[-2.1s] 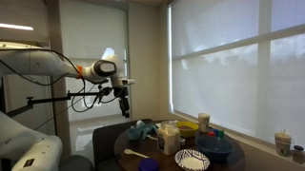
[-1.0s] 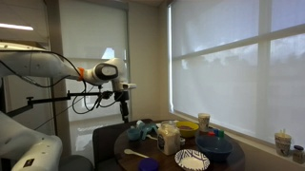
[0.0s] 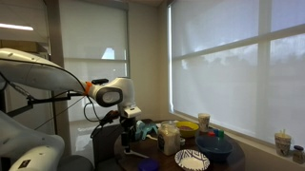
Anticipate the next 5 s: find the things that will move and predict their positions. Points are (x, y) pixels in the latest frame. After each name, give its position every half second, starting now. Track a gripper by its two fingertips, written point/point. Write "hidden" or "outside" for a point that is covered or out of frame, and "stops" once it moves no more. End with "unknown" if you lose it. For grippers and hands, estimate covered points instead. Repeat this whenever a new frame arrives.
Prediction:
white plastic spoon: (135, 153) (135, 153) (135, 153) (135, 153) (135, 153) (134, 152) (138, 139) (140, 132) (146, 127) (152, 122) (155, 120)
gripper: (128, 151)/(134, 142) (133, 154)/(138, 144) (134, 158)/(139, 147) (134, 159)/(138, 151) (136, 157)/(137, 154) (135, 155)/(136, 153) (139, 137)/(140, 136) (141, 133)/(141, 132) (145, 129)/(146, 127) (152, 124)/(153, 123) (154, 123)/(154, 122)

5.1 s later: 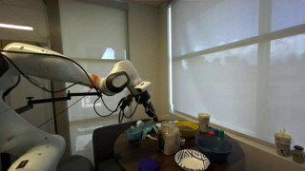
white plastic spoon: (156, 119) (165, 117) (172, 116) (175, 118) (175, 120) (175, 122) (174, 123) stops
gripper: (157, 121)/(157, 119) (167, 115)/(166, 114) (172, 116)/(172, 115) (175, 119)/(175, 117) (175, 119)/(174, 118) (174, 123)/(174, 122) (173, 124)/(173, 123) (173, 126)/(172, 123) (171, 118)/(169, 111) (169, 111)/(168, 102) (159, 104)/(161, 97)

